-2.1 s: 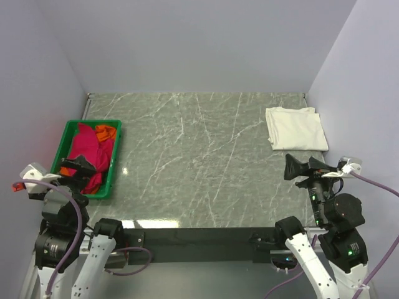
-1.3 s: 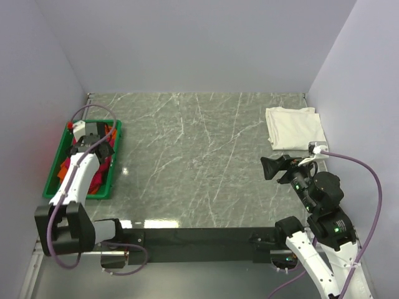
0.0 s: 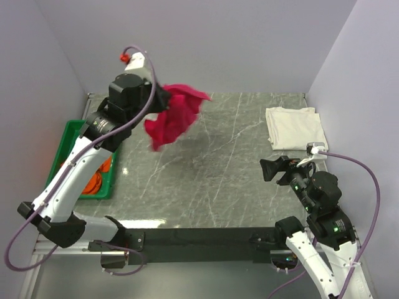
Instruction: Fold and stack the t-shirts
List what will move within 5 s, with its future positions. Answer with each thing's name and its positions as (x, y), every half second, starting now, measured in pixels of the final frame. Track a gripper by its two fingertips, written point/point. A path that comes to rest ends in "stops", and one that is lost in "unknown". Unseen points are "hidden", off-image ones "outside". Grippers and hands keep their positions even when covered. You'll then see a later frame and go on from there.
red t-shirt: (175, 115) (222, 135) (186, 156) (186, 156) (186, 156) (189, 156) (199, 152) stops
robot's left gripper: (170, 94)/(170, 94) (197, 102)/(197, 102) (173, 126)/(194, 123) (150, 176)/(168, 169) (157, 179)/(170, 173) (165, 174)/(165, 174) (143, 148)/(143, 148) (140, 157)/(141, 157) (131, 154)/(150, 147) (132, 171)/(150, 160) (137, 169)/(145, 163)
robot's right gripper: (261, 159)/(280, 159) (262, 158)/(282, 158) (246, 164)/(263, 164) (219, 175)/(232, 173) (195, 173)/(208, 171) (199, 172)/(199, 172) (248, 138)/(248, 138) (253, 143)/(266, 145) (232, 158)/(246, 159) (231, 160)/(243, 163) (228, 161)/(236, 164)

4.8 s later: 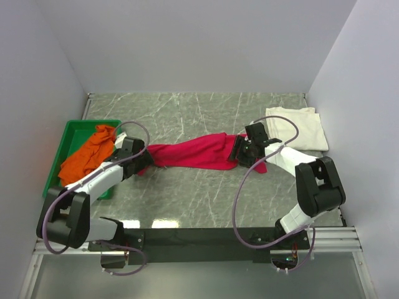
red t-shirt: (203, 153) (201, 153) (199, 153) (197, 153) (195, 153) (196, 157) (196, 161) (196, 164) (196, 164) (196, 163) (199, 168)
robot's left gripper: (134, 170)/(149, 161) (135, 154)/(135, 154) (119, 85)/(119, 85) (125, 109)/(125, 109) (139, 186)/(141, 182) (118, 171)/(132, 156) (142, 171)/(156, 162) (147, 167)/(160, 159) (135, 154)/(150, 147) (120, 148)/(135, 140) (120, 149)/(135, 140)
robot's right gripper: (228, 159)/(239, 163) (234, 161)/(234, 161) (257, 77)/(257, 77) (263, 103)/(263, 103) (254, 175)/(259, 179) (243, 167)/(254, 171) (247, 174)/(258, 178) (259, 185)/(265, 189) (258, 189)/(260, 190) (275, 187)/(275, 187) (269, 186)/(278, 194)

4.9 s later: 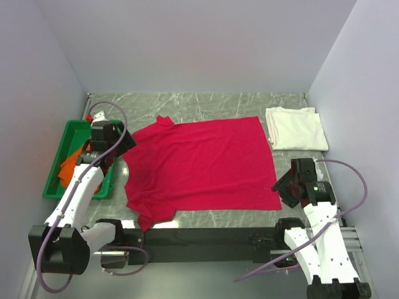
red t-shirt: (199, 168) (199, 168) (199, 168) (199, 168) (201, 174) stops
robot's left gripper: (119, 148)/(134, 140) (126, 155)/(140, 147) (142, 169)/(152, 164) (145, 177)/(150, 173) (141, 190)/(150, 183) (141, 132)/(148, 129) (144, 130)/(152, 129) (146, 134)/(154, 133) (150, 132)/(150, 132) (137, 129)/(137, 129) (131, 119)/(145, 114)
robot's right gripper: (273, 190)/(282, 199) (237, 169)/(247, 172) (227, 157)/(236, 158) (231, 172)/(241, 173) (238, 184)/(247, 185) (233, 173)/(242, 174) (231, 173)/(240, 173) (231, 174)/(240, 174) (231, 173)/(240, 174) (233, 173)/(242, 173) (239, 155)/(248, 157)

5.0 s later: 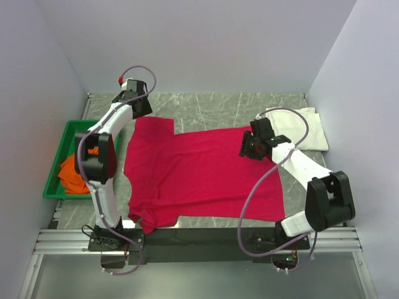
red t-shirt: (200, 174) (200, 174) (200, 173) (200, 165) (200, 155) stops
robot's left gripper: (132, 118)/(146, 113) (142, 152)/(158, 146) (145, 161)/(160, 155) (149, 146)/(164, 141) (150, 129)/(164, 123) (141, 122)/(158, 115) (103, 142)/(123, 130) (89, 156)/(107, 142) (85, 157)/(103, 142) stops
robot's right gripper: (240, 155)/(249, 157) (238, 161)/(248, 163) (236, 161)/(246, 163) (233, 150)/(243, 152) (237, 134)/(246, 136) (227, 132)/(237, 134) (173, 188)/(178, 182) (148, 203)/(151, 196) (145, 206)/(146, 201) (136, 210)/(138, 205) (145, 204)/(147, 198)

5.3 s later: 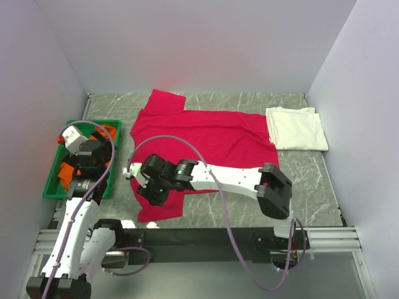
robot's left gripper: (86, 155)/(103, 140) (87, 155)/(104, 140) (87, 155)/(104, 140) (104, 159)/(121, 146) (125, 186)/(143, 175) (126, 198)/(139, 191) (131, 197)/(141, 192) (139, 192)/(139, 192) (139, 192)/(139, 192) (138, 191)/(138, 191) (133, 188)/(133, 188)
robot's right gripper: (152, 204)/(154, 199) (169, 211)/(170, 209) (177, 218)/(177, 216) (177, 211)/(179, 204) (239, 174)/(252, 175) (266, 173)/(276, 180) (271, 174)/(280, 181) (277, 181)/(286, 189) (276, 185)/(284, 192) (280, 185)/(281, 186) (281, 186)/(281, 186)

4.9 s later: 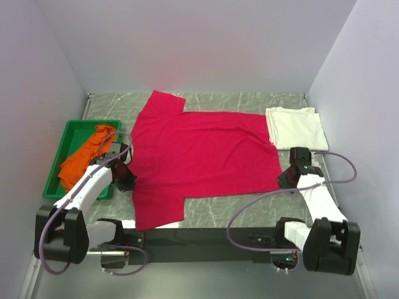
red t-shirt: (198, 157) (196, 157) (195, 153) (195, 149) (195, 147) stops
robot's left gripper: (133, 188)/(133, 188) (126, 187)/(126, 187) (125, 177)/(125, 177) (128, 169)/(128, 169) (129, 167)/(129, 167) (130, 165)/(130, 165) (130, 160)/(130, 160) (123, 159)/(133, 152) (116, 172)/(132, 158) (120, 181)/(133, 168) (122, 179)/(132, 168)
robot's right gripper: (281, 186)/(281, 186) (281, 187)/(281, 187) (280, 174)/(280, 174) (277, 162)/(277, 162) (273, 155)/(273, 155) (272, 155)/(272, 155) (273, 152)/(273, 152) (271, 149)/(275, 153) (272, 157)/(279, 165) (269, 163)/(275, 171) (268, 163)/(273, 171)

